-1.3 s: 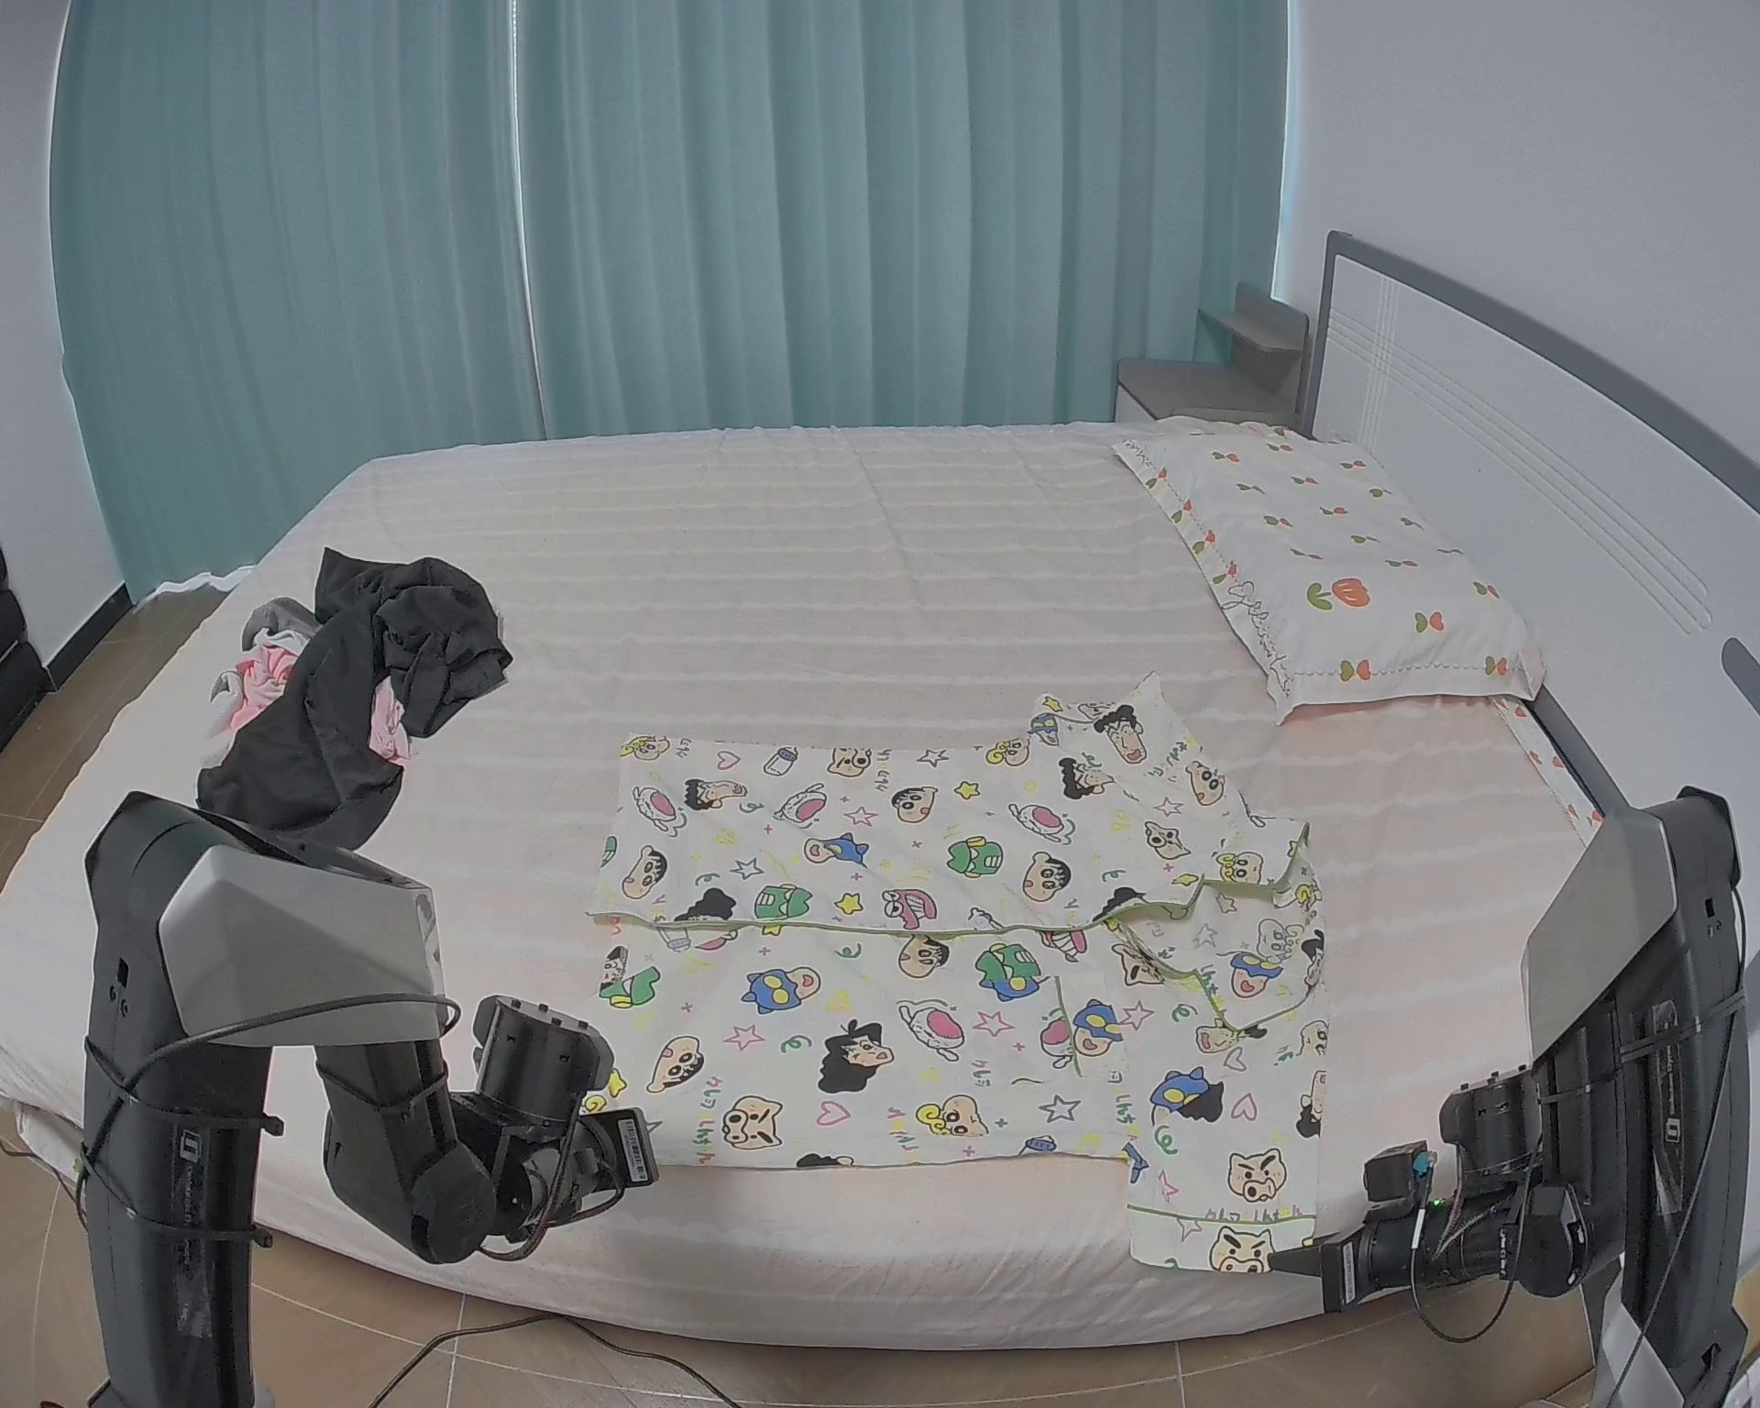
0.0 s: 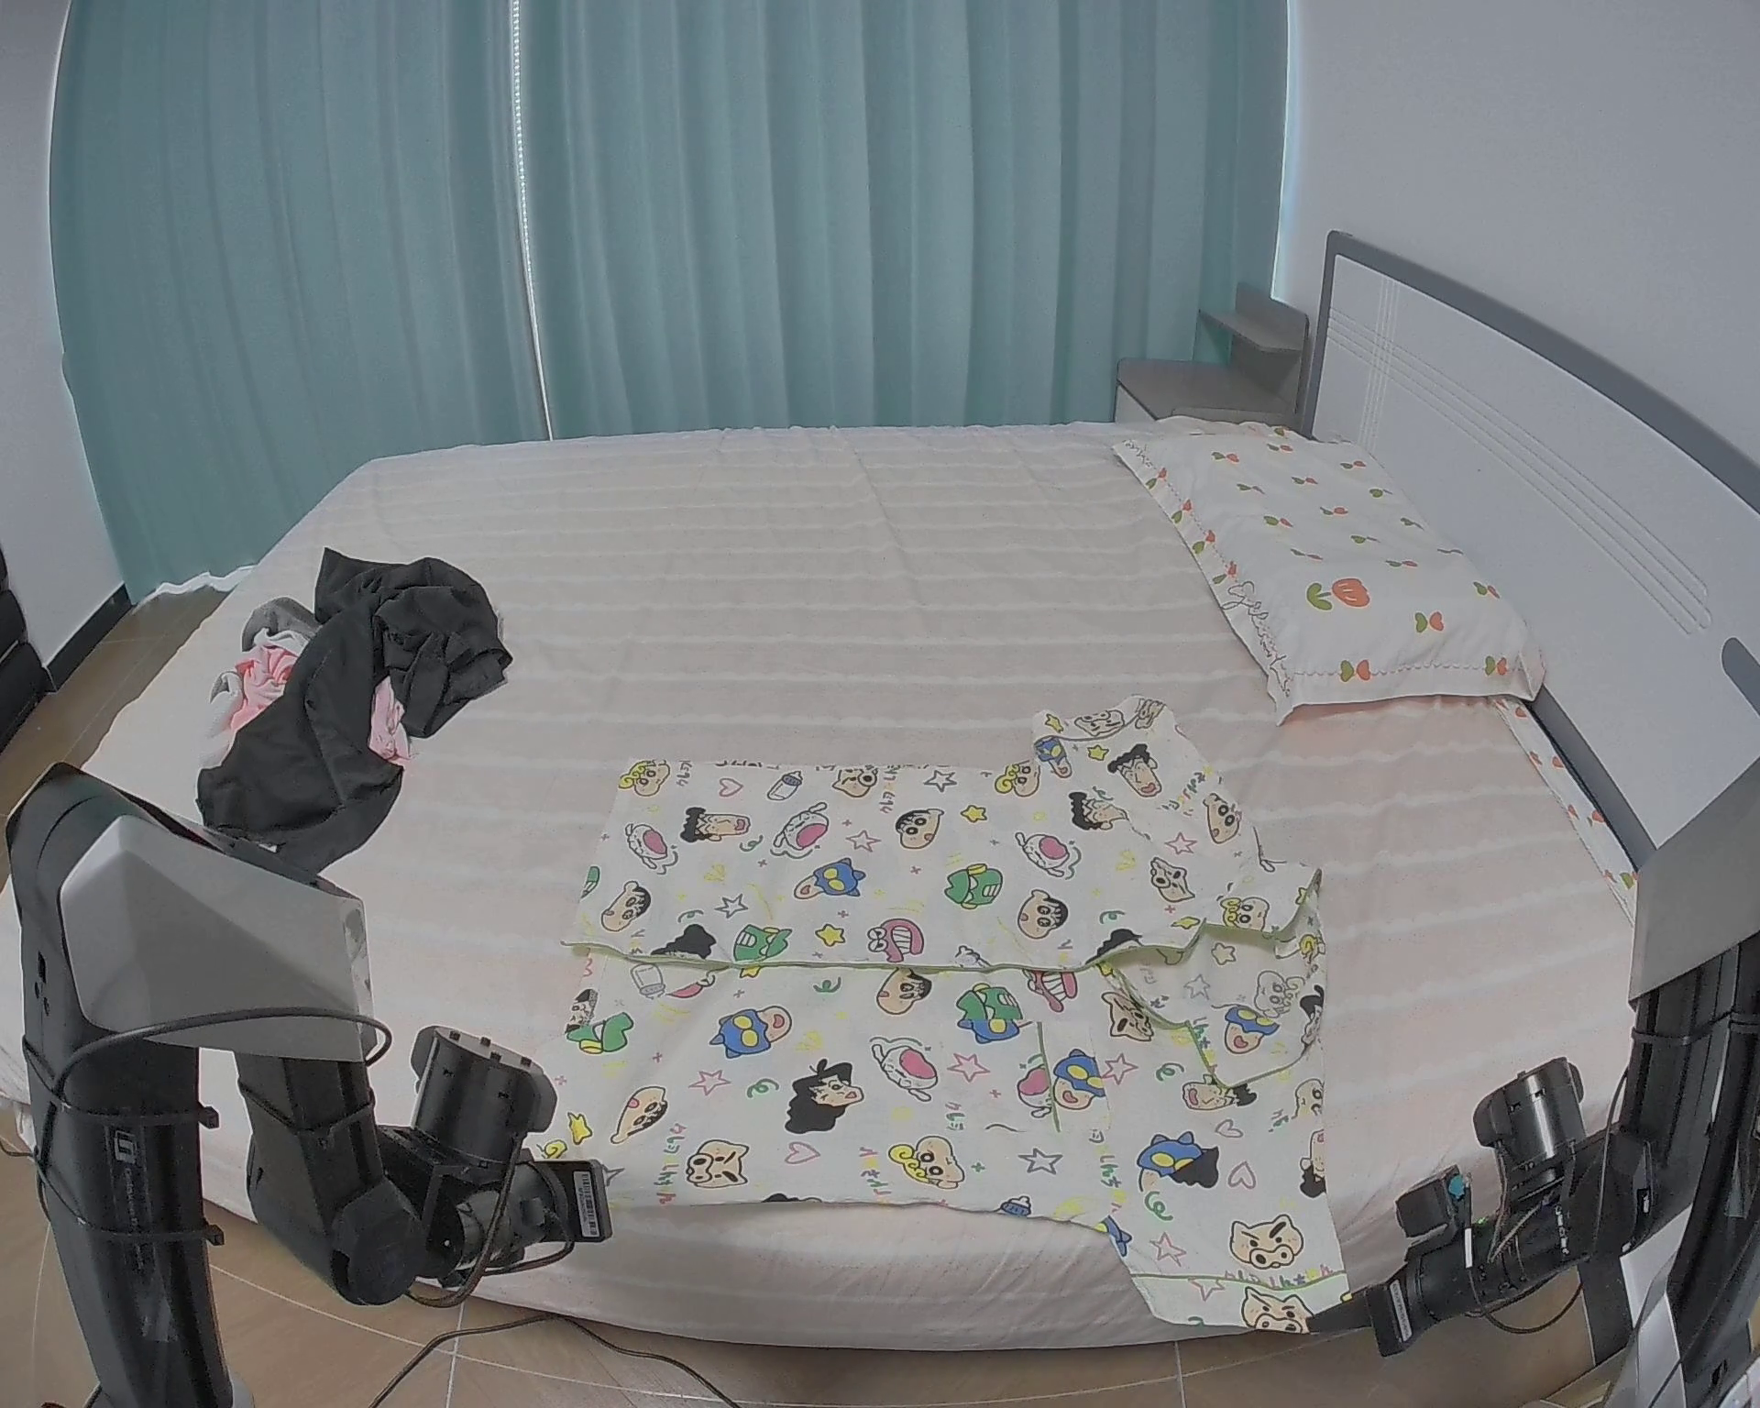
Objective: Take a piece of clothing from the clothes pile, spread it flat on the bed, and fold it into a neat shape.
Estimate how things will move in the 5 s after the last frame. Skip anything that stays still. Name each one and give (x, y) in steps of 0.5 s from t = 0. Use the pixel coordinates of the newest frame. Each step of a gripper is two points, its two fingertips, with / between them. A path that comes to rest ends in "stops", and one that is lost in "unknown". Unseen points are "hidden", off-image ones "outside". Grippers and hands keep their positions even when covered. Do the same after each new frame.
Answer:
white cartoon-print pajama shirt: (960, 995) (953, 1009) (947, 1023) (941, 1037) (944, 1009) (946, 985) (946, 973) stops
robot's left gripper: (563, 1193)/(569, 1193) (546, 1256)/(553, 1257) (536, 1255)/(543, 1256) (544, 1187)/(550, 1188) (545, 1114)/(551, 1114) (569, 1066)/(575, 1066) (599, 1011)/(605, 1009) (586, 1006)/(591, 1004) (596, 1000)/(601, 997) (554, 1007)/(651, 950) (536, 997)/(618, 912)
robot's right gripper: (1314, 1332)/(1317, 1330) (1329, 1370)/(1332, 1367) (1326, 1327)/(1329, 1324) (1349, 1180)/(1353, 1177) (1361, 1092)/(1365, 1091) (1348, 1012)/(1351, 1011) (1330, 970)/(1334, 970) (1321, 931)/(1325, 931) (1309, 930)/(1313, 930) (1278, 911)/(1349, 940) (1250, 923)/(1310, 982)

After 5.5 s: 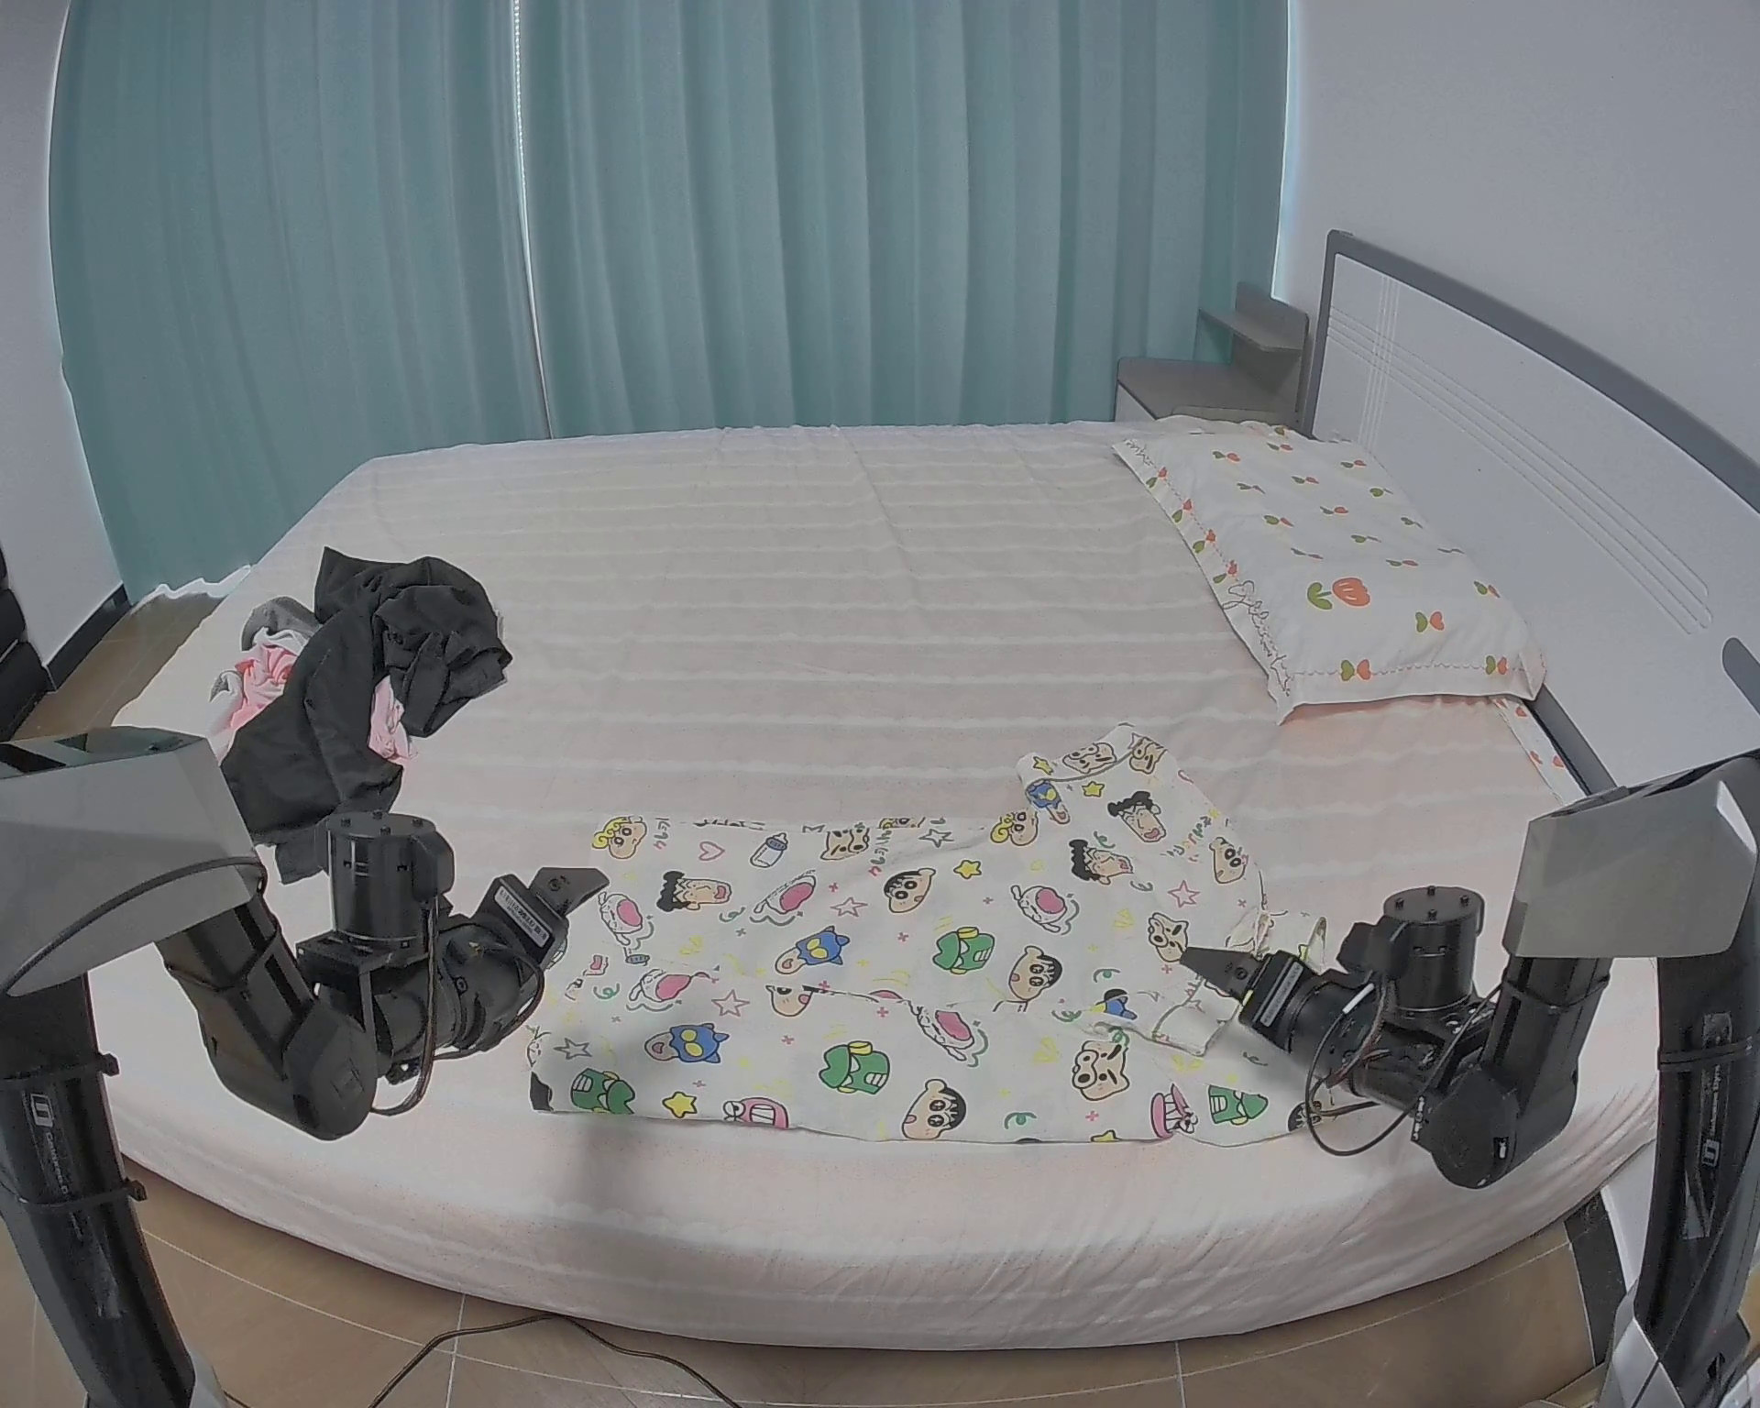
robot's left gripper: (538, 991)/(600, 894) (541, 1036)/(604, 942) (541, 1039)/(605, 946) stops
robot's right gripper: (1178, 966)/(1252, 1020) (1149, 987)/(1231, 1037) (1203, 1012)/(1207, 1014) (1207, 1021)/(1211, 1023) (1208, 1067)/(1212, 1068) (1191, 1094)/(1196, 1095) (1125, 1118)/(1234, 1134) (1181, 1076)/(1280, 1105) (1217, 1069)/(1306, 1102) (1240, 1082)/(1259, 1090) (1267, 1097)/(1271, 1098)

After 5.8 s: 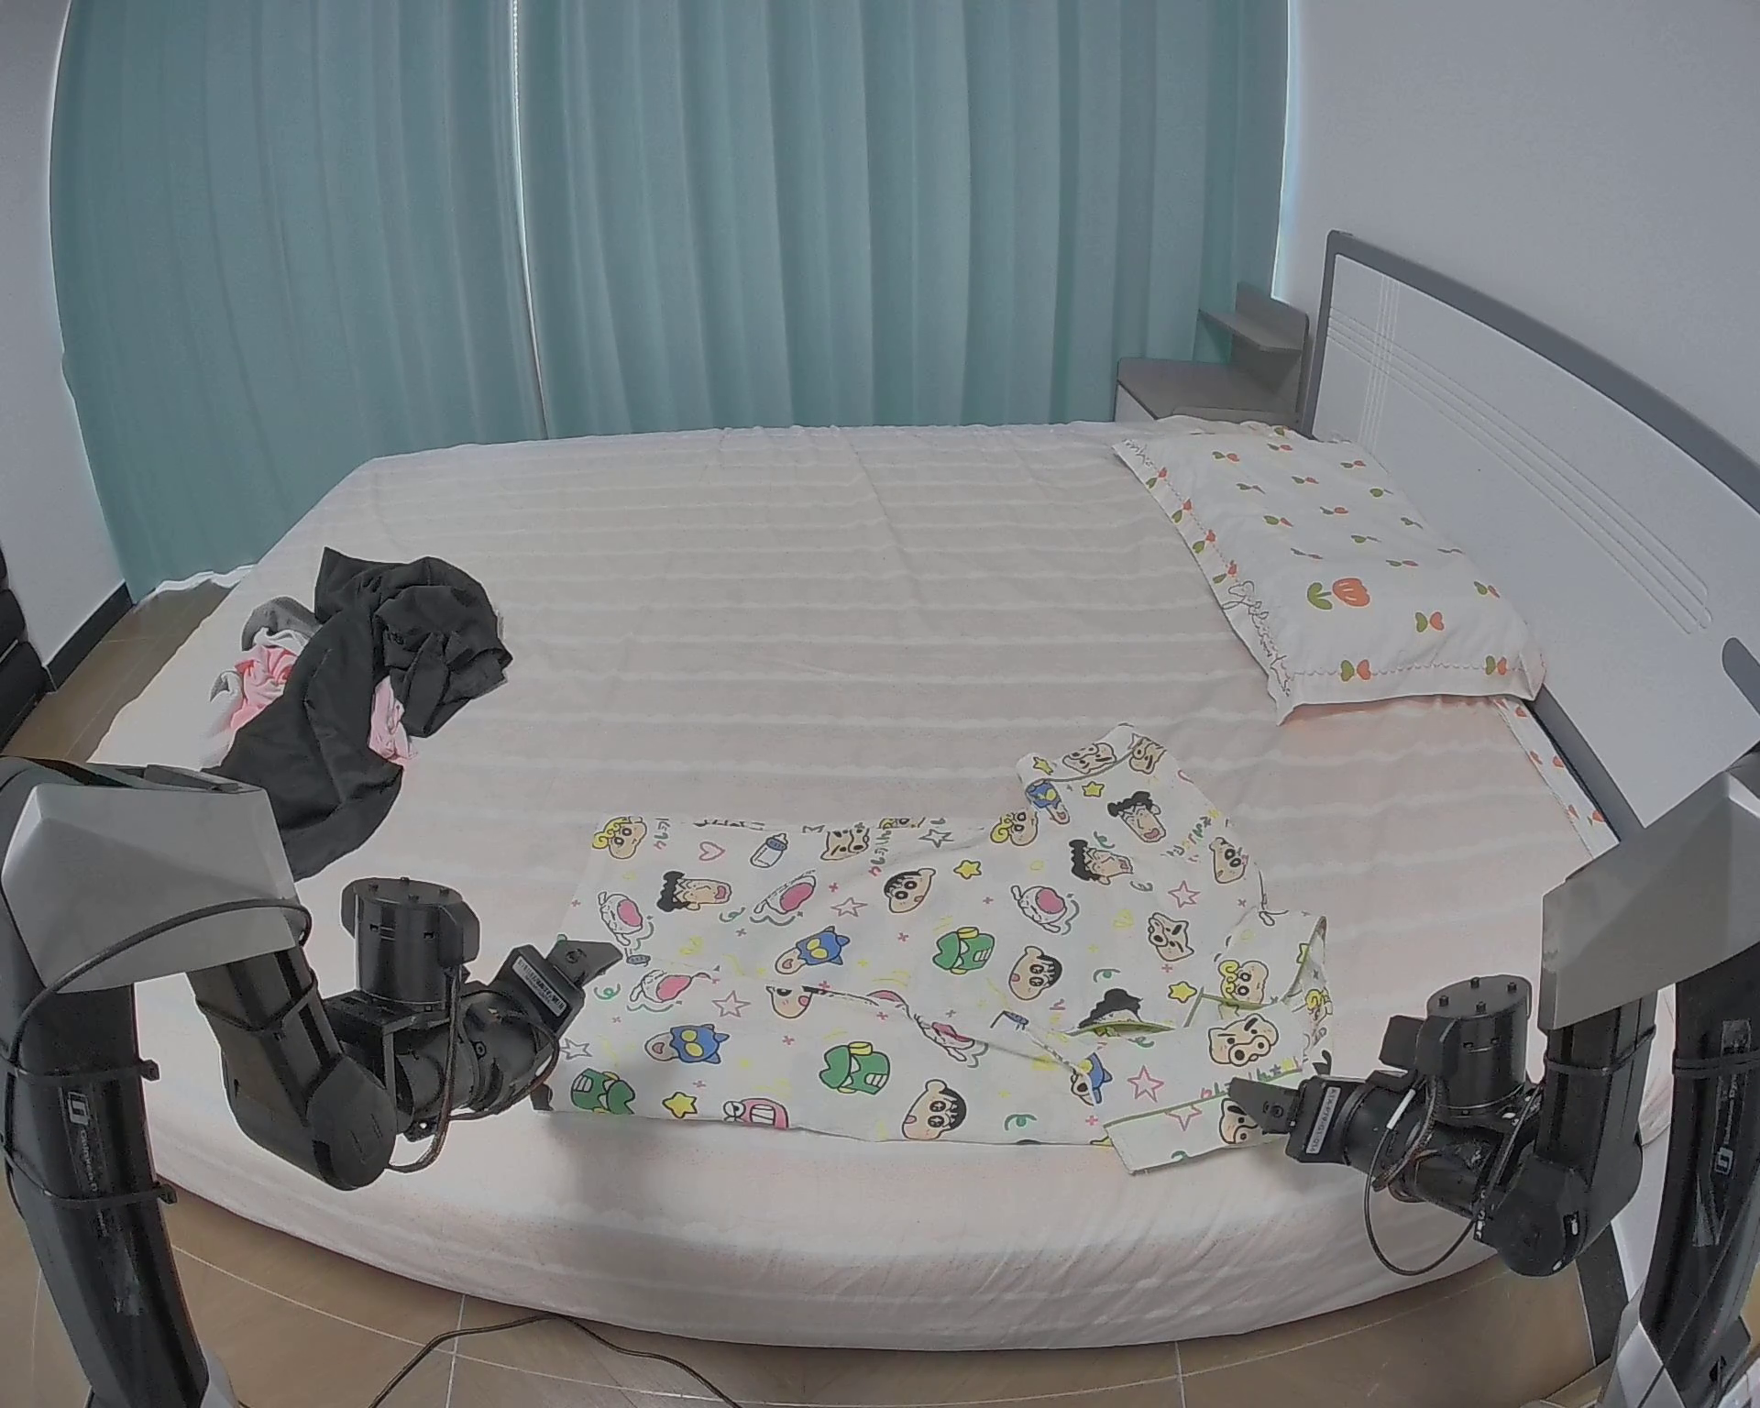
white cartoon-print pajama shirt: (949, 971) (949, 971) (949, 995) (954, 1061) (954, 1070) (956, 1094) (957, 1108) stops
robot's left gripper: (547, 1048)/(614, 957) (547, 1048)/(614, 957) (546, 1046)/(612, 956) (547, 1037)/(612, 947) (544, 1036)/(608, 945) (545, 1036)/(609, 946) (546, 980)/(623, 892) (538, 923)/(633, 875) (564, 935)/(647, 905) (568, 950)/(649, 925) (554, 958)/(636, 937)
robot's right gripper: (1236, 1080)/(1336, 1090) (1236, 1053)/(1332, 1068) (1262, 1017)/(1353, 1042) (1261, 1016)/(1353, 1041) (1260, 1019)/(1352, 1044) (1260, 1019)/(1350, 1046) (1252, 1006)/(1342, 1034) (1245, 996)/(1335, 1025) (1265, 1024)/(1357, 1052) (1265, 1034)/(1357, 1061) (1264, 1042)/(1356, 1069)

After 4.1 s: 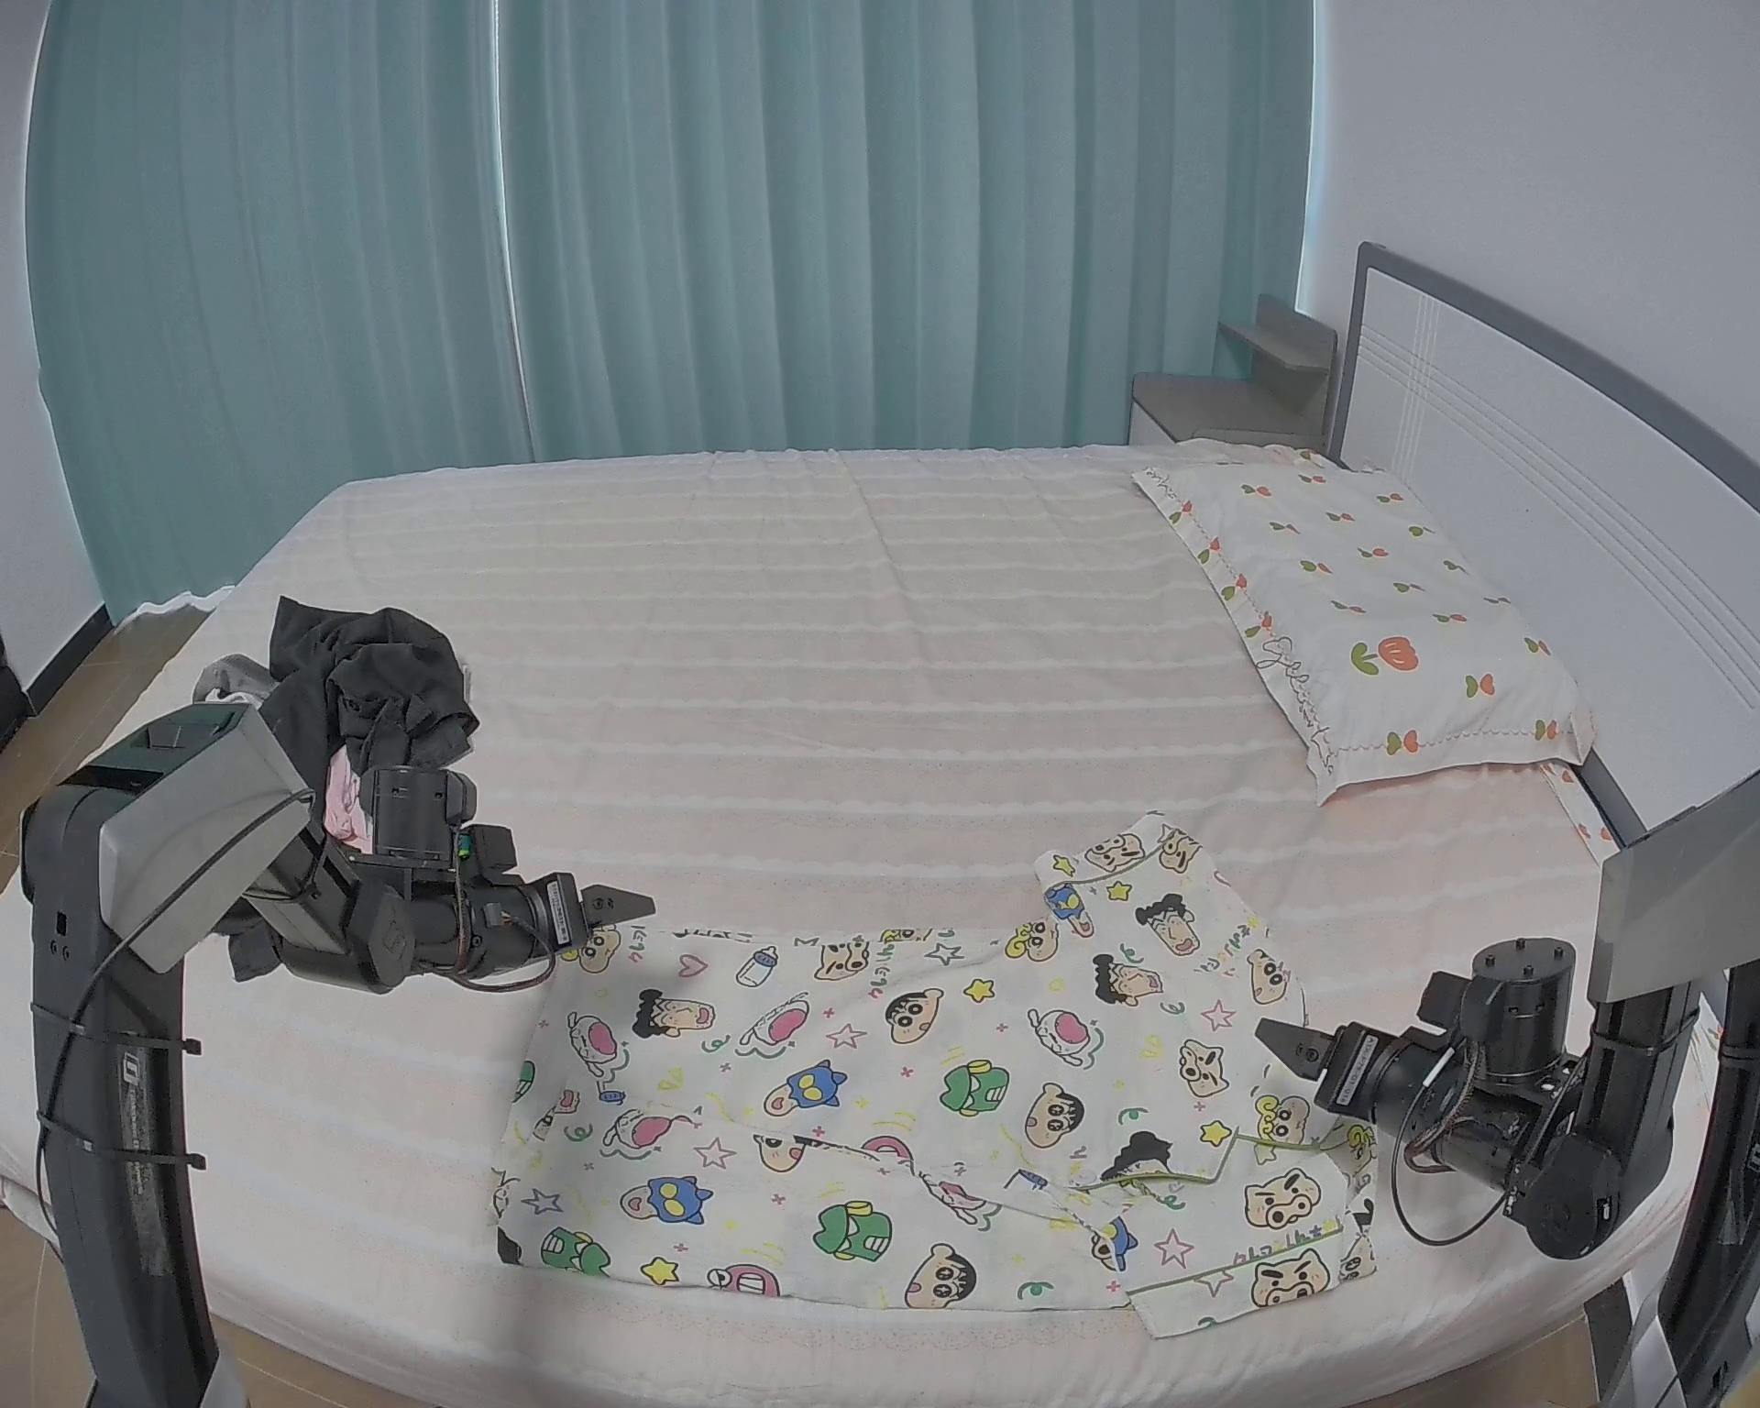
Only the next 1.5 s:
robot's left gripper: (565, 942)/(647, 913) (568, 951)/(649, 927) (555, 959)/(636, 938) (596, 944)/(606, 941)
robot's right gripper: (1266, 1028)/(1357, 1056) (1265, 1035)/(1357, 1063) (1263, 1042)/(1356, 1069) (1259, 981)/(1348, 1012)

